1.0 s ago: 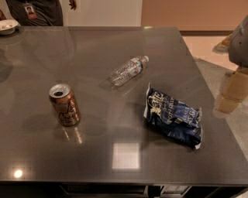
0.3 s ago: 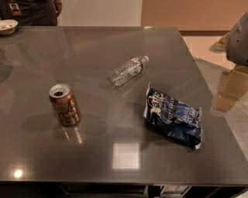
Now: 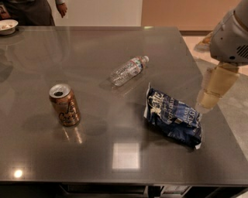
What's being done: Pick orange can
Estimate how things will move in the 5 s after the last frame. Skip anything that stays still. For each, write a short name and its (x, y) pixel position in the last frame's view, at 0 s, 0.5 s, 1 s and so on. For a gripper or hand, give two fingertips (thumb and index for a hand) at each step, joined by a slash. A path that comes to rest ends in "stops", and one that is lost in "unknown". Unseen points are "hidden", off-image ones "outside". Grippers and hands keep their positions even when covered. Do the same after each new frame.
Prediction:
robot gripper: (201, 111)/(195, 49) (176, 112)/(169, 52) (152, 113)/(147, 55) (128, 114)/(128, 58) (104, 114)/(108, 61) (91, 116)/(99, 63) (78, 117)/(89, 66) (66, 119)/(79, 69) (57, 123)/(71, 72) (56, 113)/(62, 86) (56, 107)/(60, 87)
human hand: (61, 14)/(62, 18) (48, 20)/(50, 24) (45, 22)/(46, 25) (46, 21)/(48, 24) (48, 20)/(50, 24) (48, 19)/(49, 23) (48, 18)/(49, 22) (48, 17)/(49, 21) (47, 18)/(48, 22) (46, 17)/(47, 21) (43, 15)/(45, 19)

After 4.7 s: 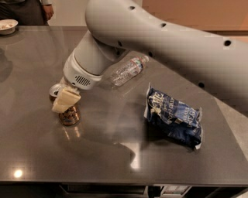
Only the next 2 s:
orange soda can: (65, 104) (66, 100) (67, 96) (73, 81) (83, 62)
robot gripper: (55, 110)/(60, 90) (57, 105)/(61, 85) (58, 101)/(62, 80) (65, 85)/(68, 64) (76, 66)/(79, 43)
human hand: (46, 17)/(47, 20) (42, 15)/(43, 18) (38, 12)/(40, 16) (46, 12)/(48, 16) (72, 20)/(76, 24)

